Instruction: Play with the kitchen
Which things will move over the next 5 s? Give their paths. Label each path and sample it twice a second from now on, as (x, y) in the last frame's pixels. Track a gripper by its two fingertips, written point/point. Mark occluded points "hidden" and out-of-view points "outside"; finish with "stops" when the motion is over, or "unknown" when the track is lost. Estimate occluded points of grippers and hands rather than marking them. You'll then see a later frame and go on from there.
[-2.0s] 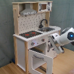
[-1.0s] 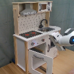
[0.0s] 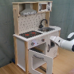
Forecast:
gripper: (51, 40)/(56, 44) (51, 41)/(57, 44) (52, 43)/(58, 44) (52, 44)/(58, 44) (50, 43)/(56, 42) (48, 41)/(53, 41) (45, 41)/(51, 40) (44, 40)/(49, 39) (43, 40)/(48, 38) (43, 41)/(48, 38) (42, 41)/(47, 39)

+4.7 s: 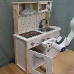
gripper: (43, 41)/(47, 39) (41, 42)/(46, 40) (40, 41)/(44, 40) (41, 41)/(43, 40) (43, 40)/(43, 40) (41, 41)/(44, 40) (40, 41)/(44, 39) (42, 40)/(42, 40) stops

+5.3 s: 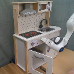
gripper: (43, 40)/(43, 40) (43, 40)/(43, 40) (43, 40)/(43, 40) (42, 39)/(43, 41) (41, 40)/(43, 44) (42, 40)/(43, 43) (42, 38)/(44, 42) (42, 35)/(43, 39) (43, 34)/(44, 38) (45, 35)/(45, 40) (46, 38)/(45, 43)

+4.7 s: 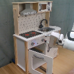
gripper: (45, 36)/(45, 41) (46, 39)/(45, 44) (47, 41)/(45, 46) (46, 42)/(45, 47) (45, 44)/(43, 49) (43, 46)/(41, 51) (41, 48)/(39, 53) (39, 50)/(37, 55) (37, 52)/(36, 57) (39, 51)/(37, 56) (37, 52)/(35, 56)

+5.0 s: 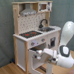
gripper: (37, 52)/(35, 56) (38, 52)/(36, 56) (41, 53)/(39, 57) (42, 54)/(41, 59) (42, 55)/(42, 60) (42, 55)/(42, 61) (42, 57)/(43, 63) (41, 58)/(42, 65) (41, 58)/(43, 64) (43, 58)/(45, 64) (45, 59)/(47, 65)

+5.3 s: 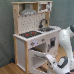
white oven door with window: (41, 65) (41, 63) (42, 62) (41, 61) (41, 60) (40, 59) (39, 58) (38, 57) stops
gripper: (45, 58)/(47, 64) (46, 56)/(48, 62) (47, 53)/(48, 59) (48, 53)/(48, 58) (48, 51)/(48, 57) (46, 49)/(46, 54) (44, 46)/(44, 52) (43, 44)/(42, 49) (43, 43)/(42, 49) (44, 44)/(43, 50) (43, 46)/(43, 51)

